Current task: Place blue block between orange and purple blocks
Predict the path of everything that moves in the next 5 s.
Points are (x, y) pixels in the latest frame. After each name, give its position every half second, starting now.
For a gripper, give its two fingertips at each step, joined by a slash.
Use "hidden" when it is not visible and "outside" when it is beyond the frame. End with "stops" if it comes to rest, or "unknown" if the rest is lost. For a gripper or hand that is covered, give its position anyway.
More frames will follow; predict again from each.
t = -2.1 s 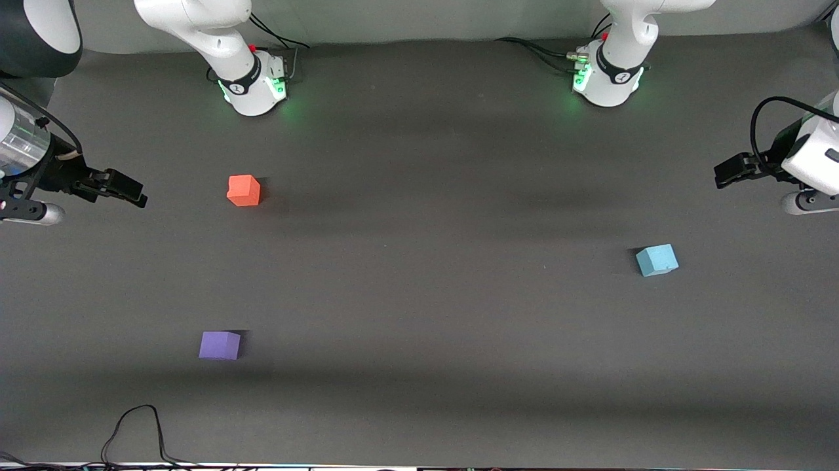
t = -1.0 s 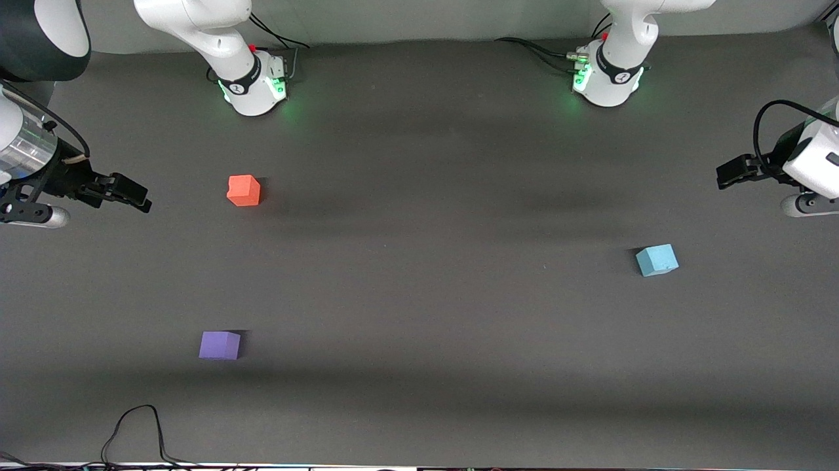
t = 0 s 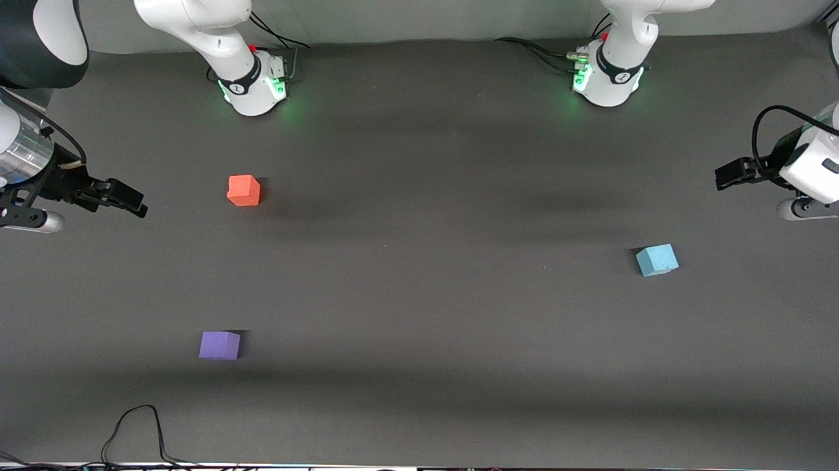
light blue block: (657, 260) (657, 260) (657, 260) (657, 260) (657, 260) (656, 260) (656, 259) (694, 217) (733, 167) (611, 172) hidden
robot's left gripper: (721, 185)/(775, 179) (733, 168)/(787, 161) (688, 212)/(732, 207) (654, 245)/(693, 241) (645, 257)/(681, 253) (638, 264)/(672, 259) (642, 264)/(664, 261) (683, 225)/(709, 222) (721, 170)/(752, 166) (588, 169)/(620, 164) (466, 199)/(496, 193)

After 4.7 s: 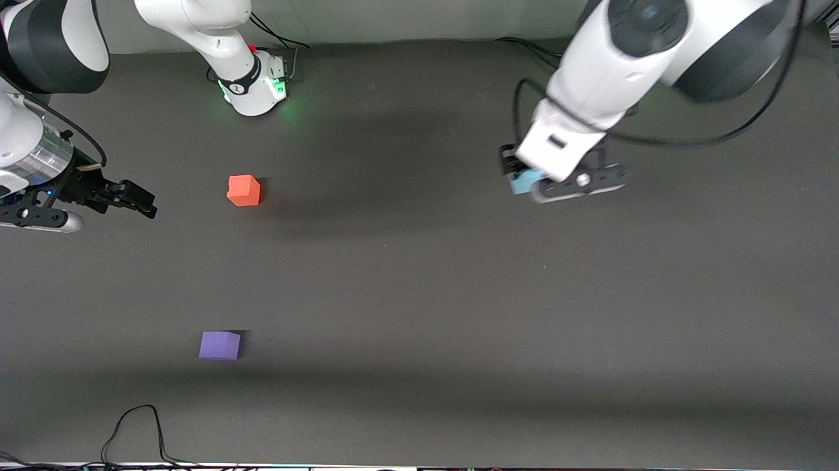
light blue block: (532, 174) hidden hidden hidden hidden (397, 239) (397, 239) (397, 239) (397, 239) hidden (397, 239)
robot's left gripper: (513, 176)/(545, 170) (422, 201)/(449, 196) (396, 233)/(420, 228) (386, 238)/(407, 234) (385, 242)/(409, 237) (406, 250)/(444, 240) (528, 249)/(576, 240) (661, 230)/(715, 220) (722, 207)/(779, 199) (732, 204)/(788, 197) (717, 194)/(771, 189)
robot's right gripper: (108, 209)/(152, 214) (109, 208)/(154, 213) (112, 207)/(156, 212) (108, 208)/(152, 213) (105, 208)/(149, 213) (112, 208)/(156, 213) (161, 209)/(205, 210) (230, 213)/(273, 214) (319, 232)/(359, 234) (370, 248)/(406, 248) (381, 246)/(415, 245)

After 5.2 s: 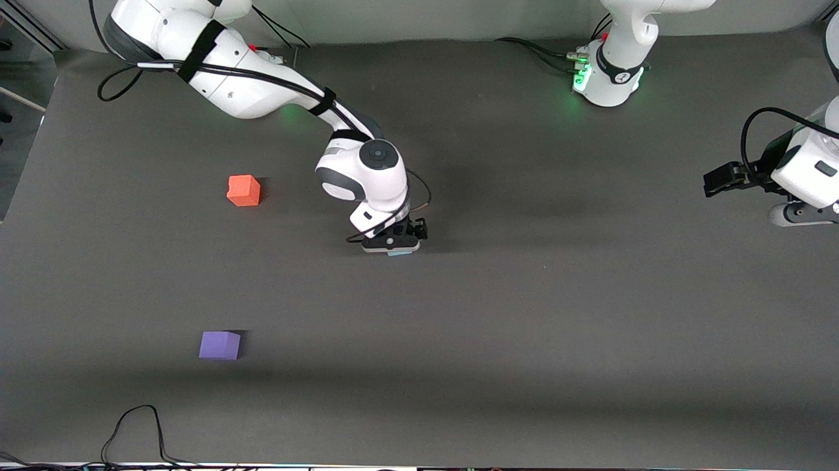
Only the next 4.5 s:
light blue block: (397, 239) (396, 243) (355, 246) (281, 244) (237, 249) (233, 254) stops
robot's right gripper: (382, 245)/(415, 244) (386, 248)/(407, 248) (346, 252)/(369, 252) (253, 245)/(276, 246) (220, 254)/(241, 253) (223, 260)/(243, 259) (212, 259)/(245, 259) (186, 258)/(223, 257) (123, 209)/(167, 210) (86, 168)/(134, 168)

